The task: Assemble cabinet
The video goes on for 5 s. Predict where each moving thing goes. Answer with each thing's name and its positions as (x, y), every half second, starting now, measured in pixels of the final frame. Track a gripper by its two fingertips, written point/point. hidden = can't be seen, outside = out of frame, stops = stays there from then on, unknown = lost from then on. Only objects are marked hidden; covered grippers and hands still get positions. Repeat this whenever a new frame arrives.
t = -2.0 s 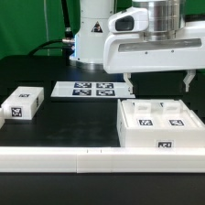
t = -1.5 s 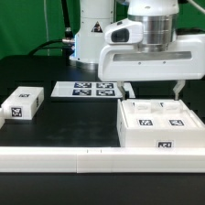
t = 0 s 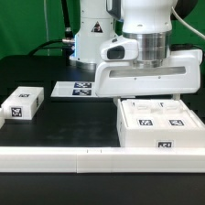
white cabinet body with two doors: (160, 126) (160, 126) (160, 126) (160, 126) (159, 124) (156, 122) (153, 120) (151, 117) (150, 114) (149, 111) (149, 110)
gripper: (126, 115)/(166, 112) (119, 119)/(159, 117) (125, 119)/(166, 117) (126, 120)/(163, 117) (145, 119)/(147, 118) (146, 118)/(146, 118) (141, 100)/(141, 100) (138, 100)/(139, 100) (138, 87)/(138, 87) (139, 80)/(139, 80) (139, 75)/(139, 75)

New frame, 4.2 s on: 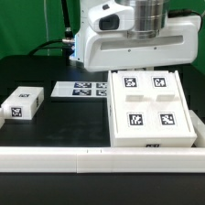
white cabinet body with two doors: (150, 113) (149, 110) (149, 110) (147, 107) (148, 107) (151, 110) (154, 112) stops
gripper: (138, 87)/(138, 87) (139, 74)/(139, 74) (139, 75)/(139, 75) (137, 66)/(137, 66) (140, 67)/(140, 67) (145, 62)/(145, 62) (143, 63)/(147, 63) (126, 65)/(164, 61) (127, 70)/(168, 68) (125, 73)/(166, 70) (65, 79)/(105, 78)

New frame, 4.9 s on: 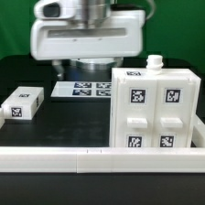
white rectangular cabinet top block: (23, 102) (23, 102) (23, 102) (23, 102) (23, 102) (23, 102) (24, 102) (46, 88) (81, 65) (117, 42) (129, 43)
gripper: (80, 77)/(121, 75) (36, 79)/(77, 78) (4, 78)/(43, 79) (3, 89)/(41, 90) (5, 95)/(42, 96) (9, 99)/(38, 99) (11, 99)/(36, 99) (22, 81)/(48, 81) (63, 40)/(92, 40) (102, 37)/(136, 39) (104, 40)/(137, 42)

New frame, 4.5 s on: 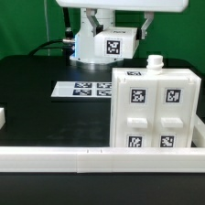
white cabinet body with two doors: (154, 112) (155, 112) (157, 112) (158, 112) (158, 112) (158, 112) (159, 112) (160, 112) stops
white rectangular cabinet top block: (117, 42) (129, 43) (141, 44) (152, 44) (155, 46) (159, 47) (162, 51) (164, 55) (165, 56) (162, 57) (163, 57)
gripper: (102, 37)/(136, 39) (104, 40)/(137, 42) (127, 22)/(164, 24) (133, 35)/(171, 36) (134, 39)/(172, 41) (138, 40)/(177, 41) (141, 42)/(180, 43) (142, 49)/(182, 51) (142, 49)/(182, 50) (144, 48)/(183, 51) (152, 47)/(181, 54)

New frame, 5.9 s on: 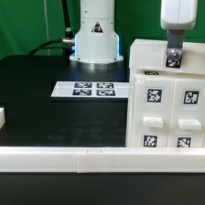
gripper: (173, 47)/(173, 56) (183, 45)/(184, 58) (188, 35)/(194, 45) (177, 34)/outside (168, 35)/outside (163, 38)/outside (161, 41)/outside (171, 42)/outside (172, 44)/(192, 34) (173, 49)/(183, 39) (168, 55)/(180, 44)

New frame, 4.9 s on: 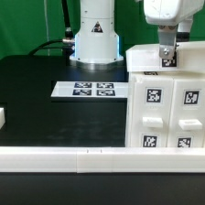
white rectangular cabinet top block: (170, 57) (170, 57) (169, 58) (173, 59) (173, 59) (175, 59) (178, 58) (176, 59) (168, 61) stops
gripper: (169, 54)/(180, 44) (167, 53)/(176, 46) (160, 52)/(180, 46) (156, 50)/(194, 49) (156, 49)/(196, 52) (162, 48)/(195, 53) (169, 48)/(192, 53) (180, 48)/(180, 53) (185, 47)/(187, 55) (188, 42)/(194, 49) (177, 39)/outside

